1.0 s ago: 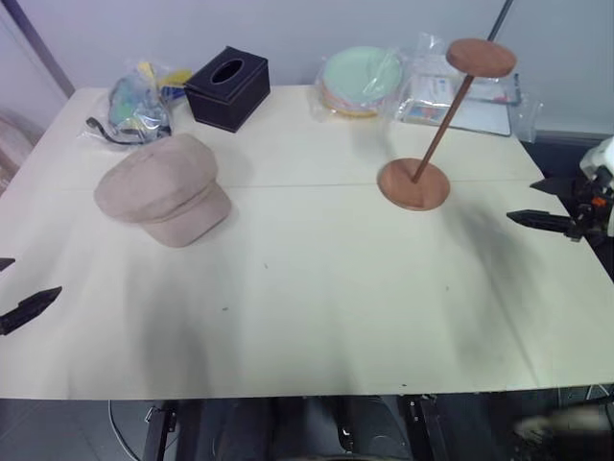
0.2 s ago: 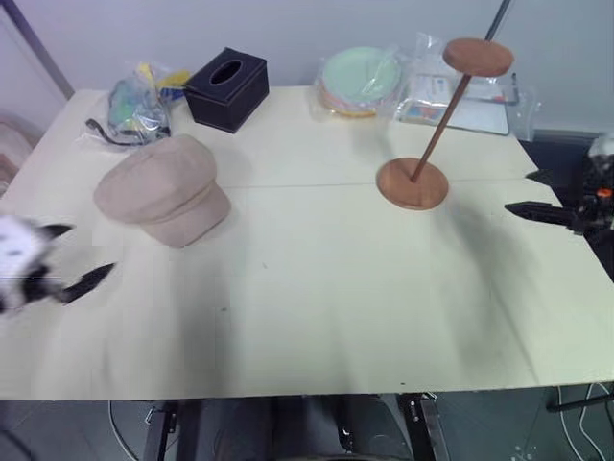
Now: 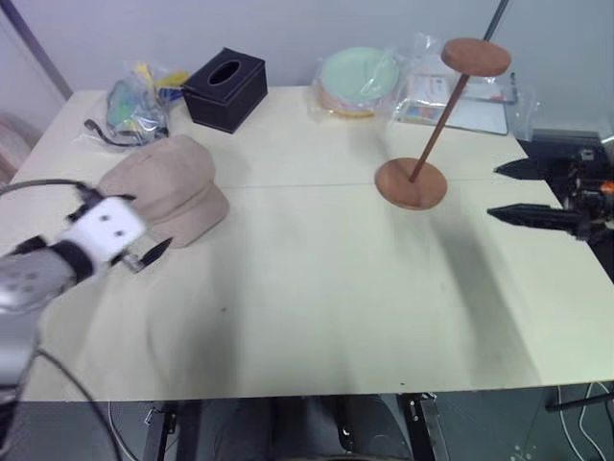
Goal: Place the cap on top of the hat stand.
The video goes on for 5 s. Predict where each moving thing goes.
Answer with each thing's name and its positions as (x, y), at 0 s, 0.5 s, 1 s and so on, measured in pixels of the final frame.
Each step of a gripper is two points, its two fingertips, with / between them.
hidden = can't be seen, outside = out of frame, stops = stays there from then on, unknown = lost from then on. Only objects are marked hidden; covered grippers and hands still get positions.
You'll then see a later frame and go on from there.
beige cap: (162, 189) (164, 188) (172, 185) hidden hidden (480, 35) (480, 76) (479, 109) (474, 109) (468, 110) (464, 108)
left gripper: (136, 197)/(174, 237) (196, 208)/(217, 236) (201, 208)/(207, 218) outside outside (438, 33)/(437, 53) (446, 75)/(438, 117) (440, 119)/(428, 170) (293, 101)/(310, 144) (274, 112)/(286, 152) (282, 104)/(293, 146)
right gripper: (493, 171)/(486, 211) (444, 162)/(448, 224) (454, 147)/(459, 215) (515, 126)/(523, 206) (577, 105)/(587, 197) (575, 121)/(567, 194) (568, 130)/(543, 185) (569, 134)/(527, 174) (582, 143)/(530, 179) (482, 165)/(443, 205) (447, 163)/(423, 198)

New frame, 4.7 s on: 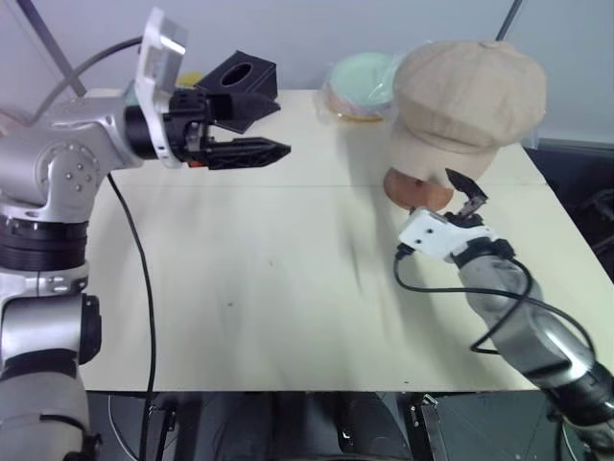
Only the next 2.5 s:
beige cap: (466, 110) (462, 106) (458, 102) stops
left gripper: (281, 107)/(292, 149) (282, 103)/(293, 144) (283, 98)/(295, 139) (283, 95)/(296, 135) (280, 94)/(292, 134) (272, 95)/(283, 134)
right gripper: (445, 168)/(413, 208) (448, 160)/(429, 190) (452, 153)/(444, 172) (456, 151)/(453, 169) (479, 171)/(462, 203) (537, 187)/(498, 231)

